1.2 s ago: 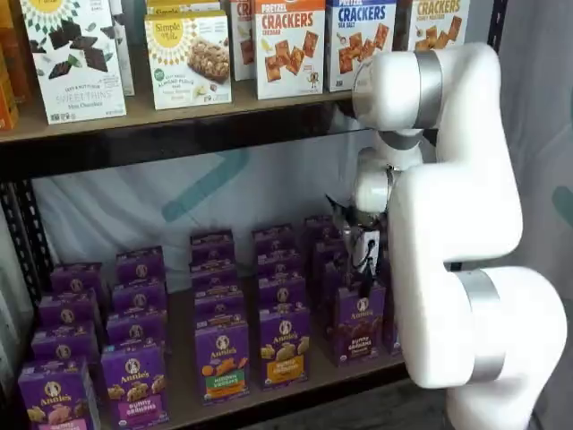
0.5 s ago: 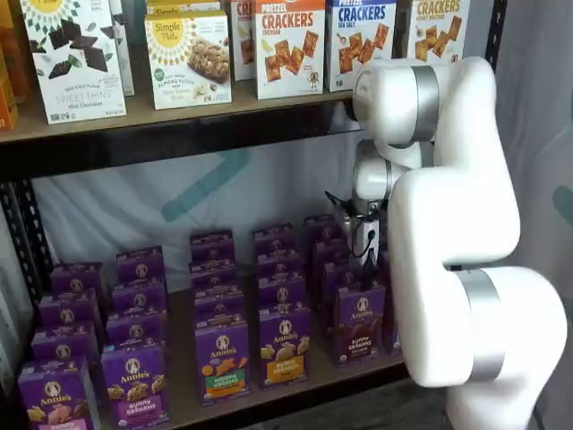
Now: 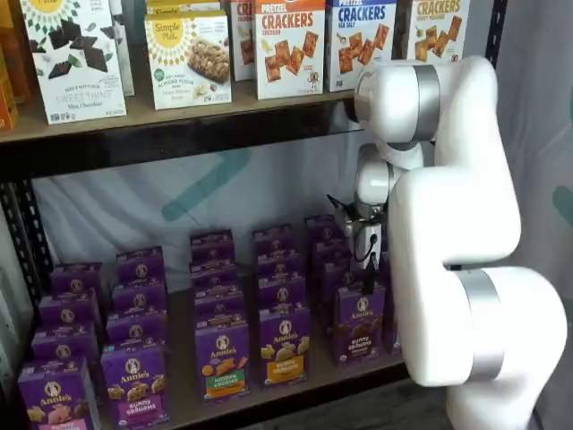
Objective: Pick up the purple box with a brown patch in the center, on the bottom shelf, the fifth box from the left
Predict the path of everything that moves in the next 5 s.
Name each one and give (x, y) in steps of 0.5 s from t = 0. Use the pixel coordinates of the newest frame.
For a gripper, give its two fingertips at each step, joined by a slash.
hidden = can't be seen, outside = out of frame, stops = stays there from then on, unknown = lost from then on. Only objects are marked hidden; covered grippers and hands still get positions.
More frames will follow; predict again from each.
robot gripper: (367, 294)/(358, 276) (365, 300)/(356, 282) (368, 305)/(359, 288) (369, 312)/(360, 294) (367, 312)/(360, 297) (365, 312)/(361, 301) stops

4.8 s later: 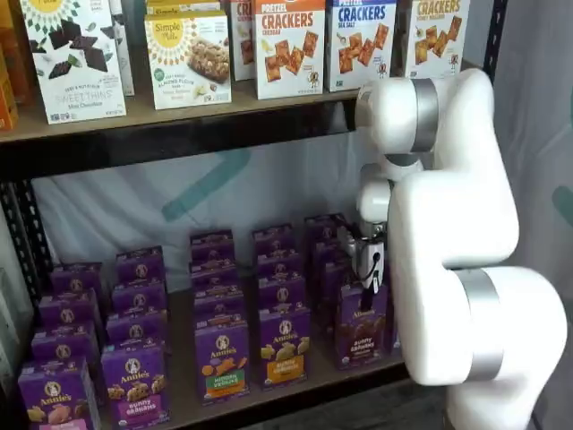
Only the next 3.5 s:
purple Annie's chocolate Bunny Grahams box: (361, 326) (360, 331) (361, 343) (362, 351) (363, 357) (364, 356) (361, 360) (360, 370)
robot gripper: (366, 311)/(363, 302) (364, 316)/(361, 307) (366, 326)/(362, 317) (366, 334)/(363, 325) (368, 339)/(364, 330) (369, 338)/(365, 329) (367, 341)/(364, 332) (366, 349)/(363, 340)

